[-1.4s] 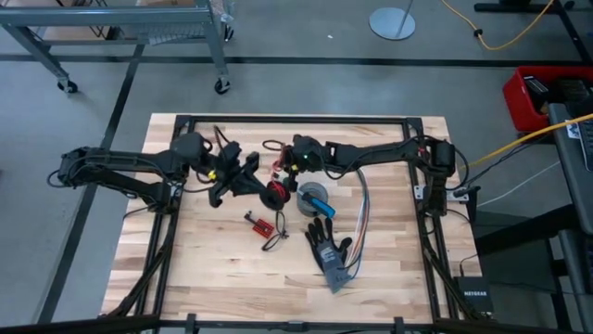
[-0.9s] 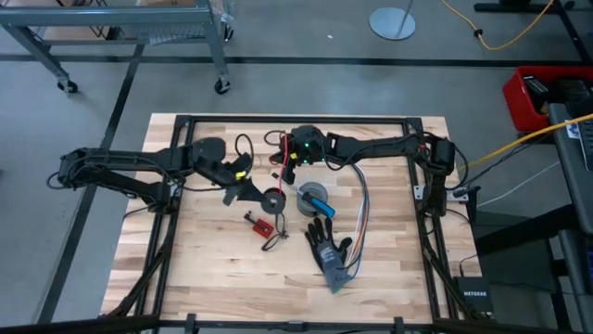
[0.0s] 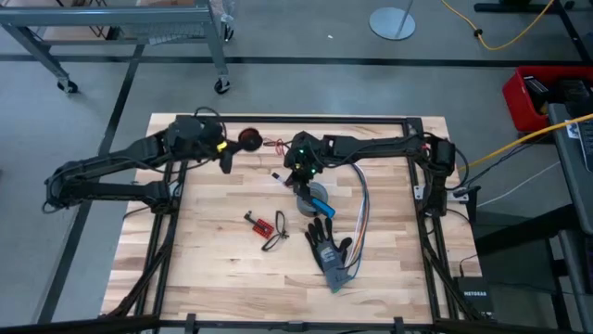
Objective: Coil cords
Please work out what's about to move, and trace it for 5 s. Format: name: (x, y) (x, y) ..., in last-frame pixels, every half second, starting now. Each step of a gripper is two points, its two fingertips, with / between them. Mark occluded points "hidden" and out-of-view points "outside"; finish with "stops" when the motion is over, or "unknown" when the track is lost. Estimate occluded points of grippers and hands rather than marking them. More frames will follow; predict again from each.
black wire spool: (250, 140) (252, 152) (253, 163) (251, 182) (246, 206) (244, 203) (252, 161) (250, 135) (246, 130) (242, 139) (240, 157)
red wire: (275, 145) (274, 153) (273, 161) (270, 166) (266, 170) (269, 169) (271, 164) (259, 164) (252, 166) stops
black-framed glasses: (276, 232) (276, 232) (276, 232) (276, 232) (276, 232) (276, 232) (276, 232) (276, 232) (279, 233) (284, 234) (288, 235)
robot's left gripper: (245, 145)/(245, 145) (248, 122)/(248, 122) (248, 155)/(248, 155) (240, 193)/(240, 193) (235, 217)/(235, 217) (235, 206)/(235, 206) (246, 164)/(246, 164) (248, 144)/(248, 144) (232, 120)/(232, 120) (226, 124)/(226, 124) (225, 159)/(225, 159)
robot's right gripper: (286, 186)/(286, 186) (277, 191)/(277, 191) (276, 177)/(276, 177) (277, 161)/(277, 161) (281, 150)/(281, 150) (280, 157)/(280, 157) (289, 185)/(289, 184) (286, 197)/(286, 196) (279, 214)/(279, 214) (270, 219)/(270, 219) (264, 205)/(264, 204)

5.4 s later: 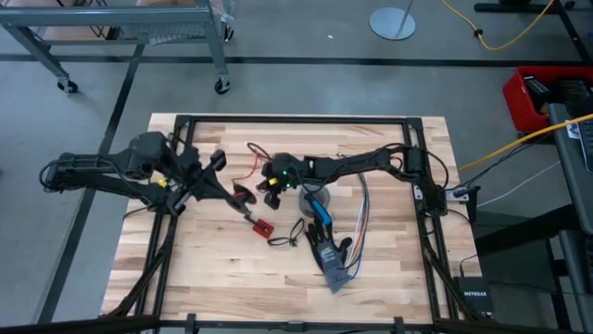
black wire spool: (241, 199) (236, 218) (236, 196) (224, 171) (213, 149) (208, 143) (202, 137) (208, 148) (218, 165) (224, 173) (233, 150)
red wire: (253, 169) (246, 161) (250, 144) (246, 141) (242, 138) hidden hidden hidden (211, 155) (205, 177) (210, 163)
robot's left gripper: (229, 197)/(229, 197) (228, 215)/(228, 215) (232, 195)/(232, 195) (220, 164)/(220, 164) (210, 147)/(210, 147) (170, 113)/(170, 113) (195, 132)/(195, 132) (217, 151)/(217, 151) (218, 163)/(218, 163) (220, 171)/(220, 171) (225, 148)/(225, 148)
robot's right gripper: (259, 188)/(259, 187) (254, 167)/(254, 167) (251, 167)/(251, 167) (266, 188)/(266, 188) (264, 189)/(264, 186) (264, 172)/(266, 166) (262, 157)/(265, 151) (243, 159)/(245, 153) (239, 160)/(239, 154) (247, 181)/(246, 175) (246, 205)/(243, 198)

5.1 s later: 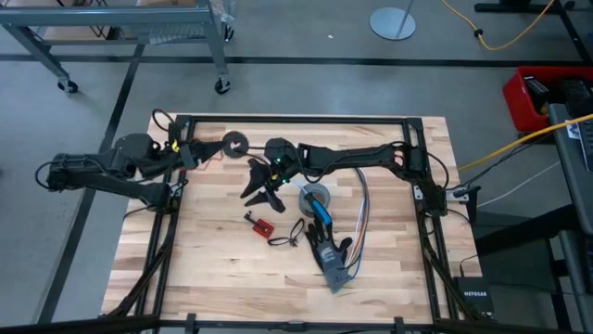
black wire spool: (234, 145) (243, 141) (275, 152) (297, 170) (299, 184) (299, 185) (302, 185) (305, 185) (306, 182) stops
red wire: (211, 159) (221, 153) hidden hidden (281, 195) (282, 195) (284, 196) (286, 197) stops
robot's left gripper: (228, 143)/(228, 143) (234, 140)/(234, 140) (266, 152)/(266, 152) (285, 167)/(285, 167) (287, 182)/(287, 182) (287, 183)/(287, 183) (287, 182)/(287, 182) (296, 180)/(296, 180) stops
robot's right gripper: (245, 205)/(242, 198) (274, 186)/(271, 177) (312, 162)/(312, 152) (325, 165)/(327, 155) (317, 178)/(318, 167) (316, 184)/(316, 173) (317, 189)/(316, 179) (320, 198)/(318, 190) (316, 181)/(314, 176) (325, 163)/(324, 158) (325, 163)/(324, 158)

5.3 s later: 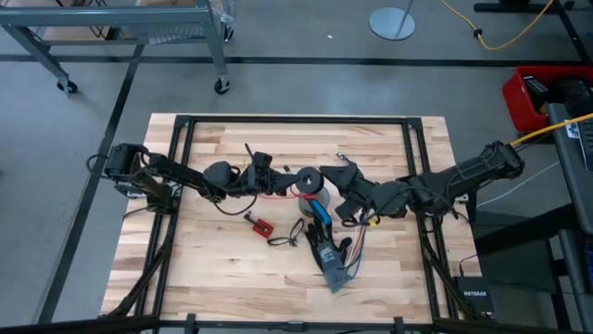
black wire spool: (309, 181) (311, 181) (311, 183) (309, 181) (313, 170) (323, 148) (327, 142) (321, 147) (312, 148) (302, 148) (298, 145)
red wire: (289, 196) (290, 197) (290, 197) (289, 196) (287, 190) (299, 171) (302, 168) (297, 175) (292, 178) (288, 180) (284, 179)
robot's left gripper: (300, 176)/(300, 176) (301, 177)/(301, 177) (301, 178)/(301, 178) (300, 177)/(300, 177) (295, 176)/(293, 175) (282, 180)/(280, 183) (288, 184)/(287, 188) (274, 162)/(274, 166) (276, 172)/(276, 176) (279, 167)/(281, 177) (280, 161)/(282, 171)
robot's right gripper: (322, 174)/(320, 170) (318, 183)/(317, 180) (316, 188)/(315, 187) (316, 183)/(316, 183) (321, 172)/(321, 172) (334, 151)/(334, 151) (334, 145)/(334, 145) (336, 144)/(336, 144) (314, 147)/(314, 147) (312, 146)/(312, 146) (311, 140)/(311, 140)

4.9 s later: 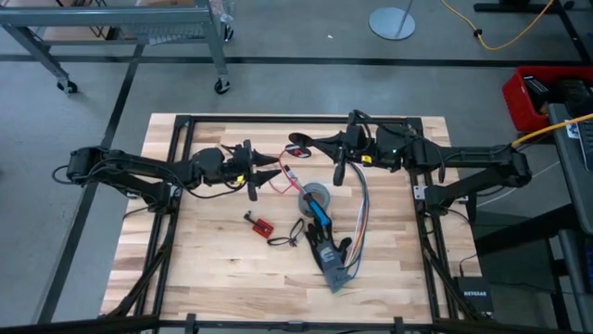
black wire spool: (299, 146) (295, 145) (295, 143) (295, 143) (296, 144) (301, 146) (303, 142) (287, 143) (274, 143) (265, 143) (259, 141)
robot's left gripper: (280, 161)/(282, 171) (280, 162)/(282, 170) (280, 167)/(281, 170) (280, 167)/(281, 168) (281, 167)/(281, 167) (276, 159)/(276, 159) (275, 160)/(275, 160) (277, 157)/(277, 157) (280, 165)/(280, 165) stops
robot's right gripper: (311, 142)/(311, 142) (307, 141)/(307, 141) (306, 139)/(306, 139) (306, 140)/(306, 140) (306, 139)/(306, 139) (313, 145)/(313, 145) (315, 143)/(315, 143) (297, 148)/(297, 148) (286, 136)/(286, 136) (272, 139)/(272, 139) (269, 137)/(269, 137)

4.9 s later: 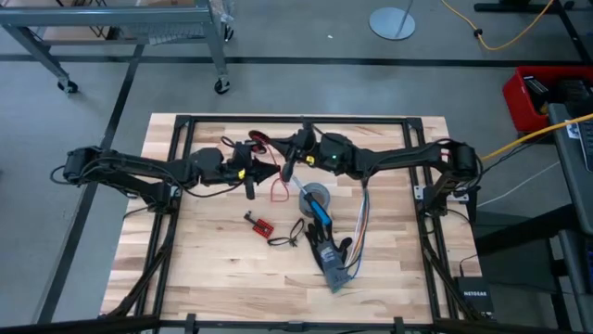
black wire spool: (258, 142) (267, 138) (270, 132) (270, 130) (270, 129) (277, 127) (295, 123) (308, 130) (310, 143) (301, 151) (285, 152)
red wire: (278, 180) (279, 177) (285, 166) (285, 163) (280, 165) (280, 167) (278, 169) (275, 161) (270, 148) (265, 140) (259, 138)
robot's left gripper: (280, 169)/(280, 169) (277, 166)/(277, 166) (276, 165)/(277, 169) (278, 163)/(279, 171) (283, 163)/(285, 171) (283, 170)/(284, 171) (278, 175)/(278, 175) (271, 166)/(271, 166) (260, 144)/(260, 144) (250, 134)/(250, 134) (252, 130)/(252, 130)
robot's right gripper: (269, 140)/(269, 140) (280, 132)/(280, 132) (284, 126)/(284, 126) (283, 126)/(283, 126) (282, 127)/(282, 127) (285, 124)/(285, 124) (307, 121)/(307, 121) (322, 122)/(322, 122) (325, 141)/(325, 141) (310, 151)/(310, 151) (293, 149)/(293, 149)

